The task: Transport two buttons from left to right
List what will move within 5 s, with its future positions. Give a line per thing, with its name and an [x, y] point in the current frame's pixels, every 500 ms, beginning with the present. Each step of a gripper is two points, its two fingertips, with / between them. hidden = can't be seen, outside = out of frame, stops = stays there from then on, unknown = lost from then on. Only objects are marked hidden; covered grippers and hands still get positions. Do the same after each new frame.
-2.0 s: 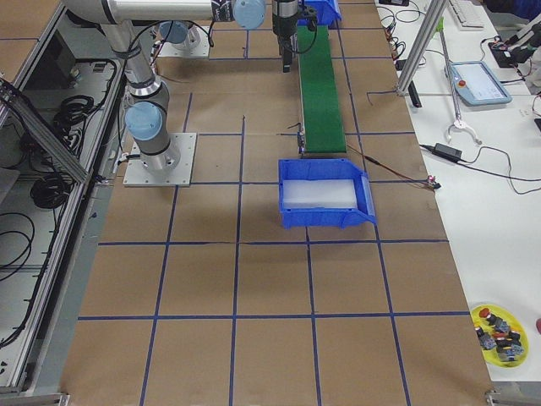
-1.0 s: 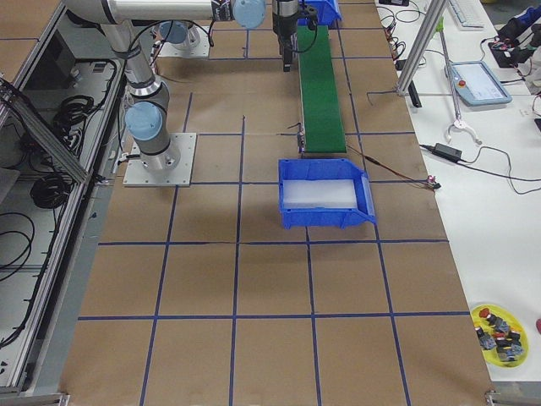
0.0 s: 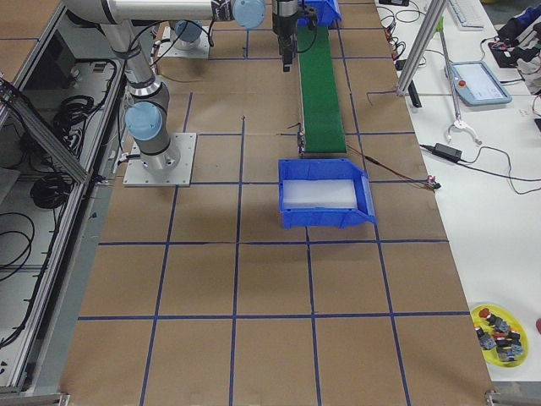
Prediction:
robot's left gripper: outside outside outside outside/[291, 1] [290, 5]/[291, 13] [289, 11]/[290, 18] [291, 10]/[292, 13] outside outside outside [310, 18]/[311, 22]

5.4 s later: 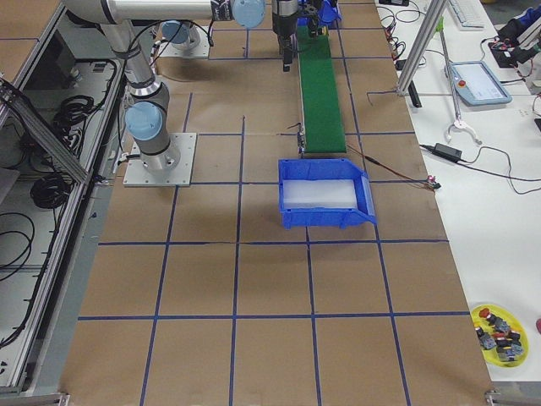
yellow push button: [314, 31] [311, 38] [311, 41] [312, 44] [312, 48] [312, 51] [313, 55] [313, 58] [313, 61] [314, 64] [315, 67]
robot's left gripper: [311, 33]/[312, 37] [306, 40]/[307, 44] [308, 33]/[311, 42] [313, 12]/[317, 21] outside/[317, 8] outside outside outside/[310, 1] [311, 4]/[313, 12] [313, 9]/[314, 17] [313, 11]/[314, 15]

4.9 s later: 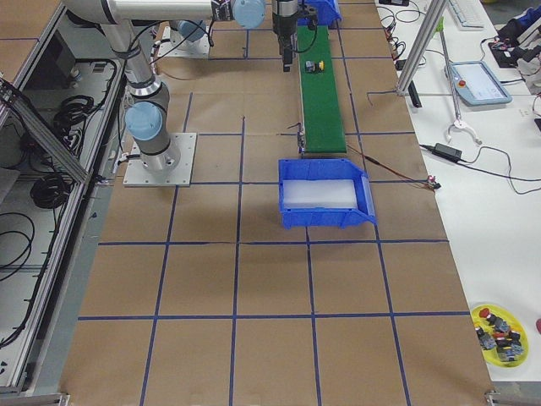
yellow push button: [314, 67] [315, 70] [315, 73] [315, 76] [316, 79] [316, 82] [317, 84] [317, 88] [318, 92] [318, 95] [319, 99]
red push button: hidden hidden hidden hidden hidden hidden [315, 25] [315, 28] [315, 33] [315, 36] [316, 38]
robot's left gripper: [313, 11]/[314, 15] [314, 1]/[315, 4] outside outside [312, 1]/[313, 5] [310, 12]/[311, 16] [313, 24]/[314, 28] [316, 30]/[317, 35] [316, 27]/[318, 34] [316, 12]/[319, 22] outside/[307, 2]
robot's right gripper: [283, 56]/[286, 71] [283, 56]/[286, 72] [283, 57]/[286, 72] [283, 57]/[287, 73] [282, 60]/[286, 75] [281, 59]/[284, 75] [280, 59]/[284, 74] [280, 59]/[283, 74] [281, 58]/[284, 73] [281, 58]/[284, 73] [292, 66]/[296, 82]

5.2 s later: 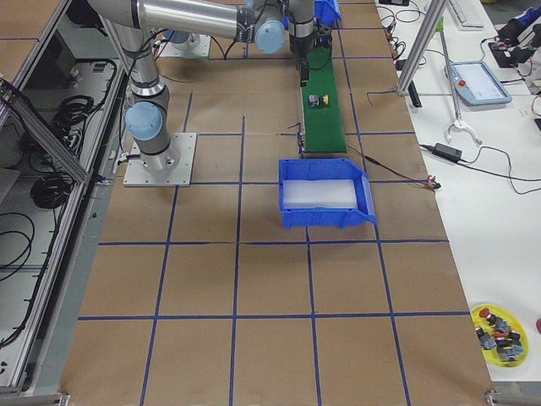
yellow push button: [319, 101] [319, 104] [319, 108] [319, 112] [329, 114] [334, 127] [329, 159] [320, 178] [311, 188] [307, 193] [306, 195]
red push button: [316, 40] hidden hidden hidden hidden hidden [318, 60] [318, 62] [319, 65] [319, 69] [319, 73]
robot's right gripper: [300, 72]/[304, 87] [316, 84]/[319, 100] [318, 96]/[320, 112] [317, 106]/[319, 118] [323, 114]/[324, 121] [334, 120]/[336, 127] [325, 162]/[327, 172] [317, 182]/[319, 192] [306, 188]/[308, 197] [305, 192]/[307, 202] [304, 192]/[306, 202]

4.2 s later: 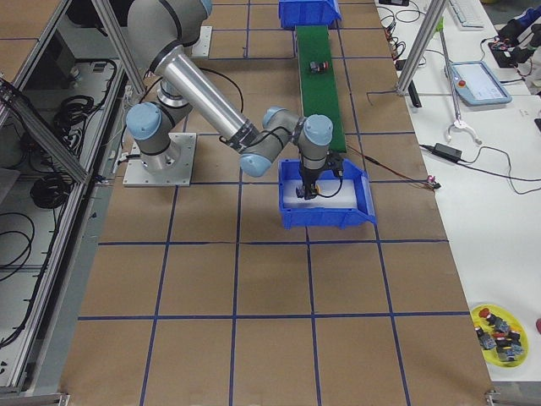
red push button: [319, 67] [319, 71] [319, 74] [320, 78] [321, 82] [322, 86] [322, 90] [322, 93] [323, 97] [323, 101] [324, 105]
robot's right gripper: [305, 190]/[307, 199] [304, 193]/[306, 203] [305, 189]/[308, 203] [309, 174]/[313, 194] [323, 138]/[328, 158] [332, 92]/[337, 111] [327, 78]/[331, 96] [326, 77]/[331, 95] [323, 86]/[327, 104] [319, 91]/[322, 108] [319, 97]/[322, 114]

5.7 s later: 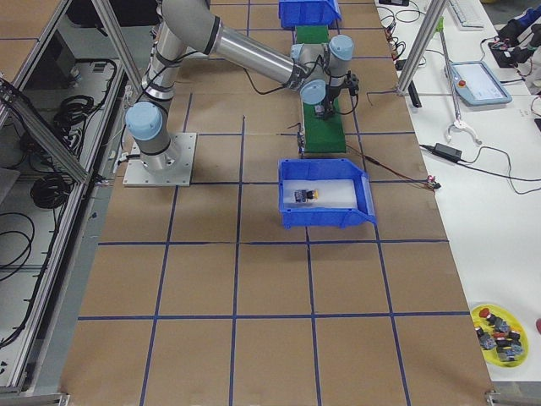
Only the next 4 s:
red push button: [325, 111] [330, 127] [336, 143] [339, 159] [339, 173] [339, 187] [332, 193] stops
robot's right gripper: [323, 106]/[326, 120] [326, 111]/[328, 118] [334, 132]/[335, 141] [343, 156]/[344, 165] [342, 175]/[344, 185] [336, 186]/[338, 196] [330, 190]/[333, 200] [330, 189]/[333, 205] [341, 173]/[347, 193]

